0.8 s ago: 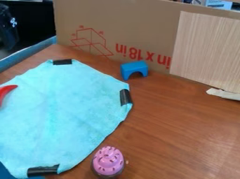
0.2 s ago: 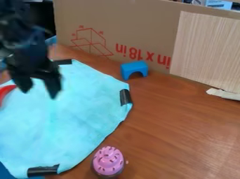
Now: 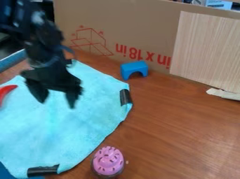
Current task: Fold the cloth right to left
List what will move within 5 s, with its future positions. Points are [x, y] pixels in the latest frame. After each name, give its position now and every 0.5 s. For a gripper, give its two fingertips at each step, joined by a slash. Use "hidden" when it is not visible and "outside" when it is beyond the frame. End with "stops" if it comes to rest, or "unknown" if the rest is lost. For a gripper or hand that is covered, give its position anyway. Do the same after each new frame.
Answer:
light blue cloth: [55, 115] [55, 115] [55, 115] [55, 115] [55, 115] [55, 115] [54, 116] [49, 117] [42, 118] [36, 116] [29, 111]
black robot gripper: [42, 103]/[72, 108] [71, 105]/[100, 108] [93, 105]/[122, 106] [105, 103]/[134, 103] [111, 103]/[138, 104] [118, 105]/[133, 104] [116, 103]/[125, 103] [95, 97]/[102, 96] [61, 92]/[67, 92] outside outside

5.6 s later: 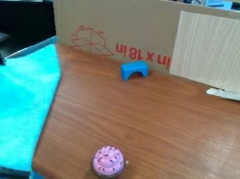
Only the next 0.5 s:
light blue cloth: [21, 105] [18, 112]

